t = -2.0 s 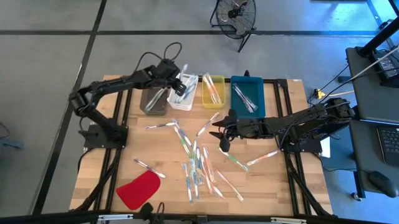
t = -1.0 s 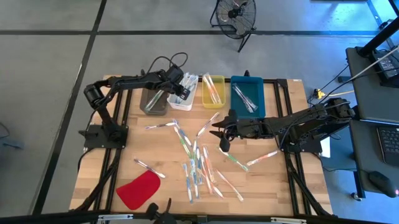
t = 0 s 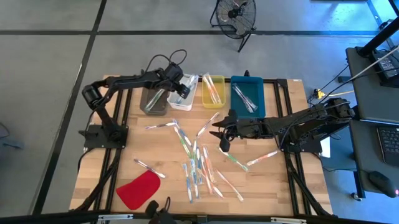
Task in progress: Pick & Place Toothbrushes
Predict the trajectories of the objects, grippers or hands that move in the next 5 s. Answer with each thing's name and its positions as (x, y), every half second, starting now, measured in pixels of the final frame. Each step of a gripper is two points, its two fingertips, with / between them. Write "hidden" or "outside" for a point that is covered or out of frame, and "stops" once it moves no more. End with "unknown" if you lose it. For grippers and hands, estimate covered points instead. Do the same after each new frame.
green wrapped toothbrush: (233, 159) (233, 159) (233, 159) (233, 159) (233, 159) (233, 159) (233, 159) (233, 159) (234, 159) (231, 159) (226, 150)
robot's left gripper: (181, 87)/(185, 90) (180, 87)/(184, 90) (182, 106)/(185, 110) (183, 122)/(185, 126) (181, 135)/(182, 140) (180, 139)/(182, 144) (181, 138)/(182, 143) (181, 138)/(182, 143) (181, 138)/(182, 143) (181, 141)/(182, 146) (189, 139)/(189, 144)
robot's right gripper: (210, 132)/(212, 125) (210, 136)/(212, 130) (214, 138)/(215, 135) (224, 149)/(224, 147) (229, 150)/(229, 148) (236, 155)/(237, 154) (240, 164)/(240, 161) (241, 171)/(243, 163) (241, 167)/(243, 163) (240, 164)/(241, 164) (230, 153)/(230, 153)

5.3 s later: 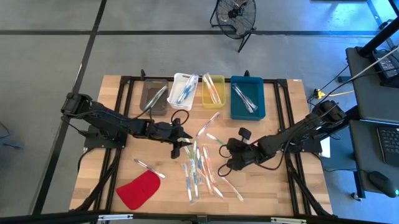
green wrapped toothbrush: (222, 143) (215, 138) (208, 136) (201, 133) (199, 130) (199, 129) (198, 127) (185, 112) (172, 93) (161, 86) (155, 85)
robot's left gripper: (192, 139)/(193, 144) (197, 134)/(197, 139) (199, 132)/(199, 138) (200, 129)/(200, 135) (200, 127)/(200, 131) (200, 128)/(200, 130) (198, 125)/(199, 127) (185, 109)/(186, 111) (172, 90)/(173, 91) (159, 83)/(160, 84) (155, 87)/(156, 87)
robot's right gripper: (227, 146)/(227, 145) (217, 140)/(217, 139) (209, 137)/(209, 137) (204, 137)/(204, 136) (202, 135)/(203, 135) (202, 136)/(202, 134) (205, 135)/(207, 126) (211, 135)/(213, 128) stops

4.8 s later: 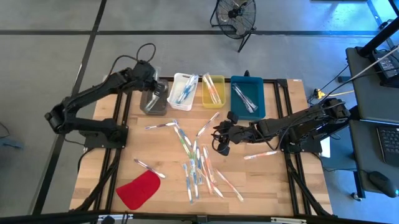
green wrapped toothbrush: (155, 84) (156, 88) (158, 91) (158, 93) (158, 96) (157, 98) stops
robot's left gripper: (155, 84)/(157, 84) (156, 89)/(157, 90) (155, 94)/(156, 95) (156, 98)/(157, 98) (156, 98)/(158, 99) (157, 98)/(159, 99) (154, 95)/(159, 98) (158, 89)/(162, 92) (173, 94)/(177, 98) (186, 114)/(188, 119) (190, 130)/(192, 135)
robot's right gripper: (211, 135)/(213, 128) (212, 135)/(213, 129) (212, 134)/(214, 129) (212, 135)/(214, 129) (212, 134)/(214, 129) (213, 134)/(215, 129) (214, 138)/(216, 132) (216, 148)/(217, 142) (234, 153)/(234, 149) (248, 157)/(248, 150) (253, 160)/(253, 153)

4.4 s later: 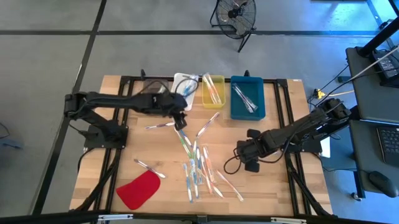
orange wrapped toothbrush: (261, 155) hidden hidden hidden hidden hidden (234, 143) (221, 136) (210, 127) (208, 105) (213, 86)
robot's left gripper: (184, 111)/(186, 115) (190, 128)/(191, 132) (191, 134)/(192, 139) (191, 134)/(191, 139) (188, 135)/(189, 140) (186, 137)/(187, 142) stops
robot's right gripper: (246, 156)/(247, 150) (252, 159)/(252, 153) (255, 160)/(256, 153) (255, 158)/(255, 157) (249, 155)/(249, 154) (238, 151)/(238, 151) (224, 143)/(224, 143) (213, 138)/(213, 138) (207, 124)/(207, 124) (206, 99)/(206, 99) (212, 80)/(212, 79)

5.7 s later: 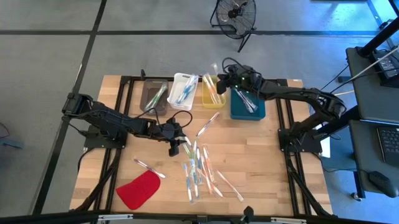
orange wrapped toothbrush: (219, 78) (216, 86) (213, 89) stops
robot's left gripper: (186, 137)/(186, 141) (186, 137)/(186, 141) (186, 137)/(186, 141) (186, 137)/(186, 141) (185, 136)/(186, 142) (177, 139)/(178, 148) (166, 148)/(166, 156) (160, 160)/(158, 169) (158, 166)/(155, 175) (159, 167)/(157, 176) (160, 164)/(159, 169)
robot's right gripper: (218, 75)/(218, 75) (214, 81)/(214, 81) (214, 85)/(214, 85) (214, 86)/(215, 86) (211, 88)/(216, 85) (213, 96)/(216, 92) (213, 107)/(215, 105) (211, 115)/(212, 114) (209, 117)/(210, 116) stops

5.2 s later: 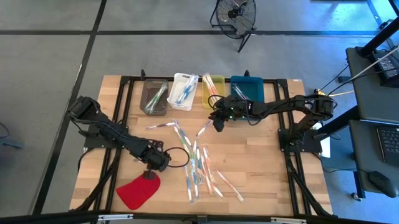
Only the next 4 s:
dark purple wrapped toothbrush: (149, 164) hidden hidden (181, 137) (195, 130) (204, 129) (207, 125) (209, 122) (210, 122)
robot's left gripper: (159, 163)/(159, 165) (161, 161)/(161, 162) (169, 150)/(169, 151) (184, 138)/(184, 138) (197, 130)/(197, 130) (207, 129)/(207, 130) (211, 126)/(211, 127) (213, 122)/(213, 122) (214, 121)/(214, 122)
robot's right gripper: (208, 118)/(210, 115) (212, 117)/(213, 114) (219, 125)/(219, 123) (219, 136)/(219, 135) (216, 136)/(216, 134) (215, 138)/(215, 132) (213, 133)/(214, 123) (213, 130)/(213, 122) (211, 128)/(212, 122)

